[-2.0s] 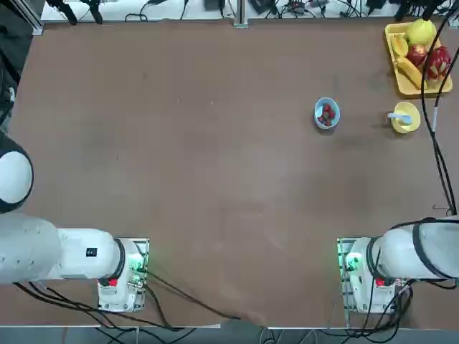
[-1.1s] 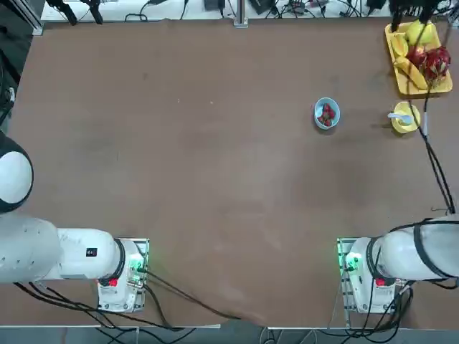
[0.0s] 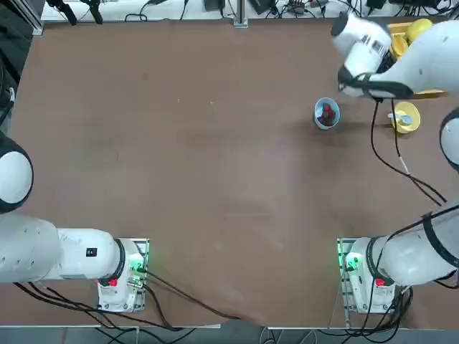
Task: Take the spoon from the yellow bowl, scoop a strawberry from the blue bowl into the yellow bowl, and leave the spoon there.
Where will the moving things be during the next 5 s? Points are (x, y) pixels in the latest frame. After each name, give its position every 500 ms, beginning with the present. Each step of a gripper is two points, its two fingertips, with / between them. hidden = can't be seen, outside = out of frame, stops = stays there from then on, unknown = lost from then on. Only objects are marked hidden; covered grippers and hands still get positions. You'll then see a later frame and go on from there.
right gripper: (379, 100)/(394, 85) (387, 119)/(395, 101) (389, 124)/(395, 106) (389, 125)/(395, 107) (390, 125)/(394, 108) (390, 124)/(394, 109) stops

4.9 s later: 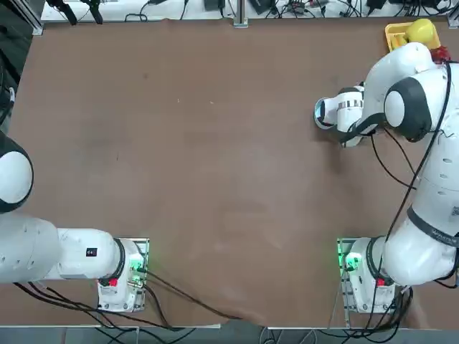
light blue spoon: hidden hidden hidden hidden hidden hidden hidden hidden (398, 97) (369, 91) (343, 87)
right gripper: (390, 121)/(393, 111) (390, 120)/(392, 112) (390, 119)/(392, 113) (391, 118)/(392, 113) (391, 118)/(392, 114) (391, 118)/(392, 114) (390, 116)/(391, 112) (389, 107)/(390, 104) (387, 87)/(389, 85) (366, 77)/(370, 75) (346, 75)/(351, 75)

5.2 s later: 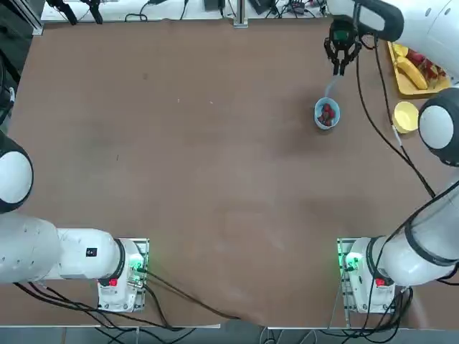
light blue spoon: (331, 85) (325, 87) (325, 92) (325, 96) (325, 99) (325, 103) (324, 107) (324, 110) stops
right gripper: (336, 75)/(341, 75) (329, 79)/(335, 80) (330, 83)/(335, 86) (330, 87)/(336, 90) (329, 91)/(334, 94) (328, 95)/(334, 99) (326, 101)/(331, 105) (326, 104)/(331, 107) (327, 106)/(332, 108) (325, 105)/(330, 107) (321, 104)/(327, 104)

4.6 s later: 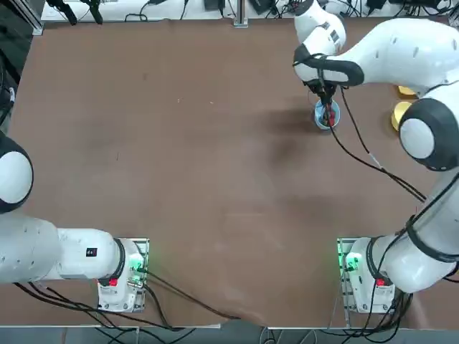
right gripper: (324, 105)/(329, 106) (321, 103)/(326, 103) (318, 105)/(322, 104) (316, 107)/(320, 105) (315, 108)/(318, 105) (314, 109)/(317, 106) (314, 110)/(316, 107) (313, 111)/(315, 108) (314, 110)/(316, 107) (317, 106)/(319, 102) (325, 99)/(327, 95)

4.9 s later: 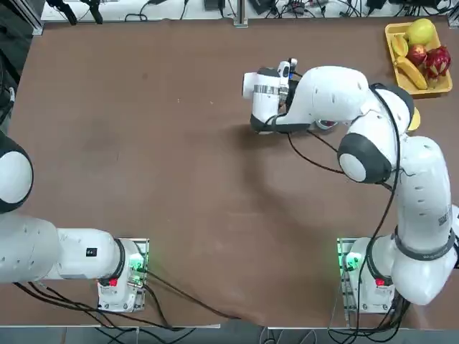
right gripper: (321, 100)/(323, 97) (337, 94)/(339, 91) (353, 88)/(354, 85) (370, 88)/(371, 85) (387, 94)/(389, 90) (391, 97)/(393, 94) (395, 101)/(397, 97) (396, 102)/(398, 98) (396, 98)/(398, 95) (397, 97)/(399, 93) (393, 104)/(395, 101)

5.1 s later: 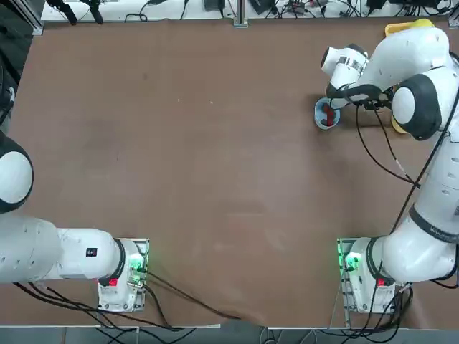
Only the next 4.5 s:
right gripper: (392, 107)/(394, 103) (390, 110)/(393, 106) (388, 115)/(394, 106) (381, 115)/(395, 100) (374, 102)/(393, 87) (374, 83)/(397, 69) (382, 62)/(407, 52) (387, 47)/(414, 41) (391, 35)/(418, 32) (395, 23)/(423, 22)

